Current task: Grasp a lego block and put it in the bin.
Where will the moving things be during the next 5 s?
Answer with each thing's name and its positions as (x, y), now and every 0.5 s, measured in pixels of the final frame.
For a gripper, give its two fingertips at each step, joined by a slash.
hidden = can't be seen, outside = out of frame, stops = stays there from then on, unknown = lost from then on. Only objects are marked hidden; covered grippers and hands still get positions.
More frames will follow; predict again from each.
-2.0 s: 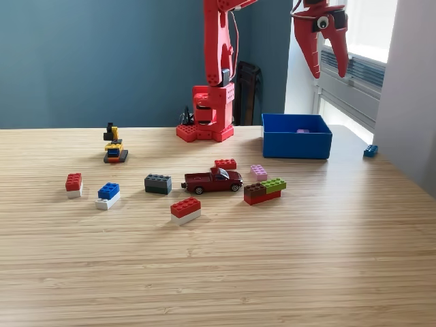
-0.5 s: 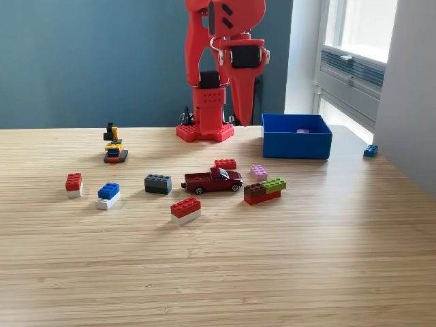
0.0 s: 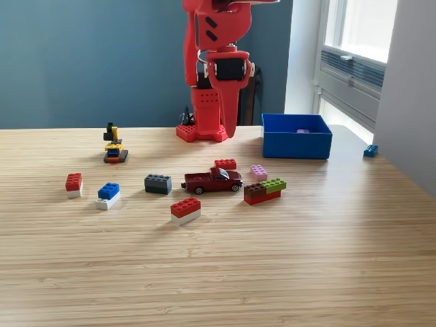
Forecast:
red lego brick: (225, 164) (225, 164) (225, 164) (225, 164) (225, 164) (225, 164) (225, 164) (225, 164) (224, 164) (222, 164) (249, 141)
gripper: (228, 132)/(229, 137) (234, 141)/(238, 149) (236, 141)/(241, 150) (237, 141)/(244, 149) (237, 146)/(245, 154) (232, 147)/(238, 157) (225, 150)/(232, 160) (224, 158)/(230, 164) (224, 166)/(229, 173) (219, 167)/(220, 169) (220, 147)/(220, 150)

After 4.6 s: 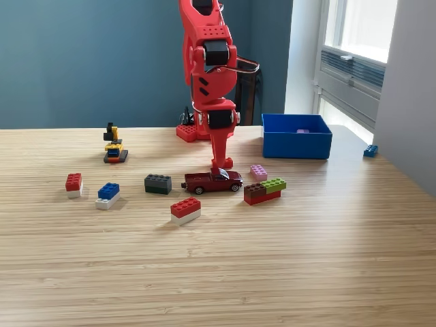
red lego brick: (222, 163) (256, 135) (289, 107) (302, 95) (292, 102) hidden hidden hidden hidden hidden hidden
gripper: (219, 168)/(219, 170) (223, 137)/(222, 139) (285, 98)/(287, 99) (299, 99)/(303, 100) (288, 105)/(294, 107) (293, 102)/(298, 104) (270, 110)/(270, 110) (232, 119)/(232, 119) (231, 119)/(231, 119) (230, 129)/(230, 129) (240, 136)/(244, 139)

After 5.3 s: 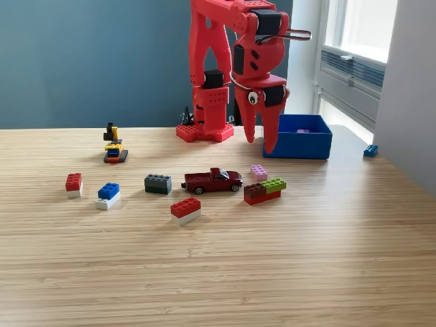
pink lego brick: (258, 172) (258, 172) (258, 173) (256, 172) (252, 170) (264, 147) (296, 113) hidden hidden hidden hidden
gripper: (253, 146)/(264, 153) (248, 159)/(262, 171) (252, 170)/(266, 180) (254, 171)/(267, 180) (250, 171)/(253, 174) (255, 160)/(258, 162) (299, 109)/(303, 110) (310, 103)/(316, 104) (308, 106)/(317, 107) (276, 118)/(276, 118) (248, 123)/(248, 123)

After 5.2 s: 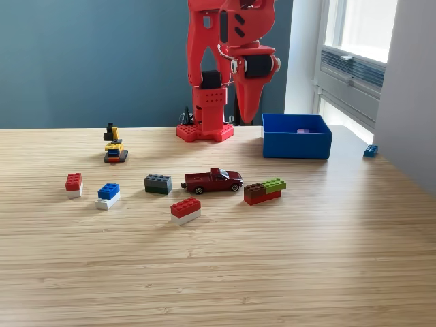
blue and white lego block: (108, 196) (108, 196) (108, 196) (108, 196) (108, 196) (108, 196) (108, 196) (112, 194) (115, 192) (141, 177) (211, 136)
dark grey lego block: (158, 184) (158, 184) (158, 184) (158, 184) (158, 184) (158, 184) (158, 184) (158, 184) (158, 184) (168, 186) (184, 189)
dark red toy pickup truck: (213, 181) (213, 181) (213, 181) (213, 181) (213, 181) (213, 181) (213, 181) (213, 181) (213, 181) (218, 181) (230, 180)
gripper: (248, 123)/(248, 123) (250, 127)/(250, 127) (211, 139)/(211, 139) (130, 147)/(130, 147) (122, 158)/(109, 158) (120, 179)/(102, 184) (116, 191)/(97, 199) (119, 195)/(103, 204) (119, 195)/(107, 203) (148, 186)/(138, 195) (211, 136)/(210, 141)

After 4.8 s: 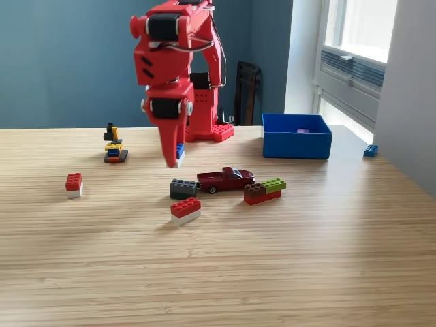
blue and white lego block: (176, 155) (257, 112) (293, 113) hidden hidden hidden hidden hidden hidden hidden hidden
gripper: (178, 159)/(172, 167) (256, 115)/(263, 119) (288, 115)/(299, 119) (305, 126)/(316, 133) (305, 125)/(316, 132) (300, 129)/(300, 129) (240, 117)/(240, 117) (228, 126)/(228, 126) (224, 135)/(224, 135) (215, 140)/(215, 140) (154, 146)/(154, 146)

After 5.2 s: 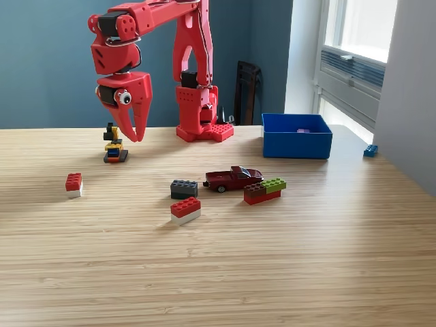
yellow lego excavator: (115, 144) (115, 144) (115, 144) (115, 144) (113, 146) (121, 151) (139, 162) stops
gripper: (138, 143)/(138, 143) (122, 132)/(98, 136) (127, 132)/(102, 134) (119, 140)/(94, 140) (116, 148)/(92, 147) (117, 154)/(97, 153) (118, 154)/(118, 154) (130, 152)/(124, 153) (124, 141)/(102, 147) (135, 163)/(119, 178) (142, 166)/(133, 179)

